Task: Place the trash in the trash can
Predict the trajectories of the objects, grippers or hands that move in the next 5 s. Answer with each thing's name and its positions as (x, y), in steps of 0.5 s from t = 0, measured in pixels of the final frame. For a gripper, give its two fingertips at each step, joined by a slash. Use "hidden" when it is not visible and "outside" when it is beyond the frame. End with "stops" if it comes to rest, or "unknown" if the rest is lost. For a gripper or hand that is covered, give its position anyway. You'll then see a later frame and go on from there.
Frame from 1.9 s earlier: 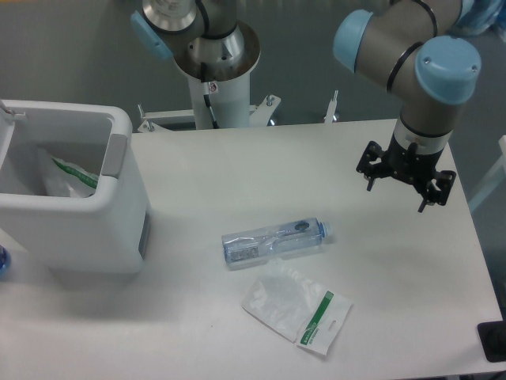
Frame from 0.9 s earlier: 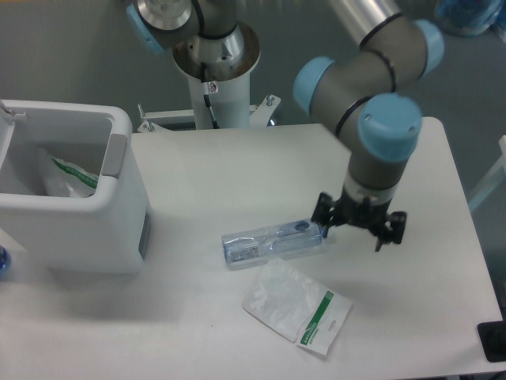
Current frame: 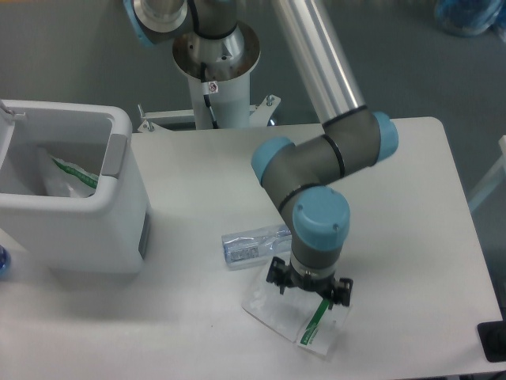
white plastic packet with green stripe: (296, 307) (296, 307) (296, 307) (294, 306) (288, 302) (280, 299) (258, 302) (235, 304) (143, 245) (60, 155) (41, 127)
gripper: (338, 297)/(294, 286) (342, 337)/(299, 318) (349, 343)/(308, 325) (342, 342)/(305, 325) (315, 324)/(310, 321) (313, 319)/(313, 319) (318, 312)/(318, 312) (283, 289)/(283, 289) (166, 211)/(166, 211) (55, 125)/(55, 125) (39, 84)/(39, 84)

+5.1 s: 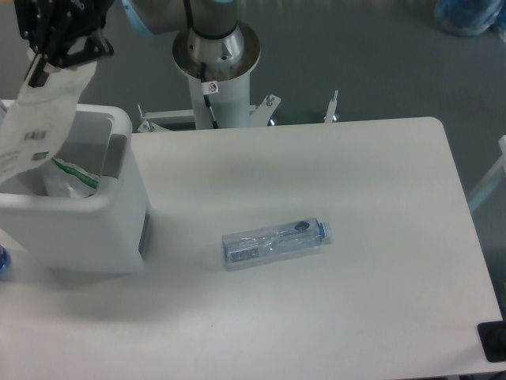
white plastic packet with green stripe: (40, 125) (57, 139) (76, 153) (78, 171) stops
gripper: (43, 89)/(43, 89) (60, 110)/(60, 110) (93, 128)/(47, 92) (121, 133)/(71, 97) (262, 170)/(208, 144) (311, 215)/(262, 190) (308, 226)/(266, 203) (280, 244)/(244, 217) (268, 248)/(242, 216) (257, 265)/(233, 233) (255, 267)/(232, 235)

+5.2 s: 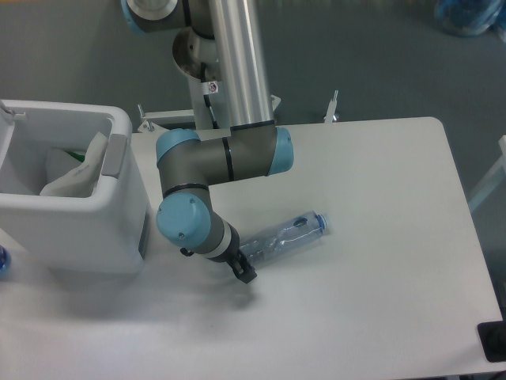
clear plastic bottle: (277, 241) (276, 243) (275, 245) (269, 249) (258, 257) (215, 238) (170, 203) (123, 161) (71, 119) (45, 109) (46, 124)
gripper: (258, 269)/(235, 238) (257, 265)/(240, 243) (259, 272)/(242, 250) (260, 279)/(239, 258) (265, 283)/(234, 264) (232, 250)/(193, 227) (188, 220)/(148, 190) (140, 167)/(99, 134) (76, 114)/(41, 81) (41, 105)/(12, 71) (51, 135)/(24, 101)

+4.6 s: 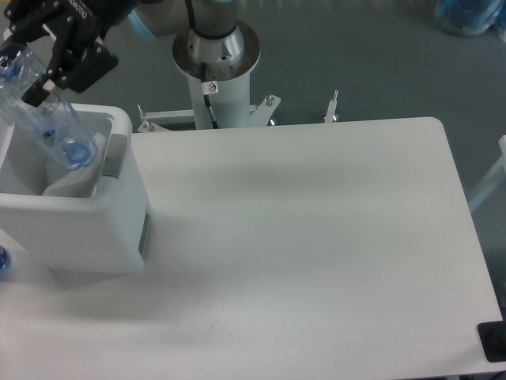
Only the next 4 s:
clear plastic bottle: (41, 108) (47, 129) (54, 149) (73, 192) stops
gripper: (43, 109)/(14, 75) (54, 140)/(28, 106) (61, 157)/(35, 121) (67, 164)/(33, 116) (132, 164)/(86, 120) (302, 218)/(244, 184) (392, 243)/(337, 225) (408, 236)/(355, 222) (418, 223)/(368, 209)

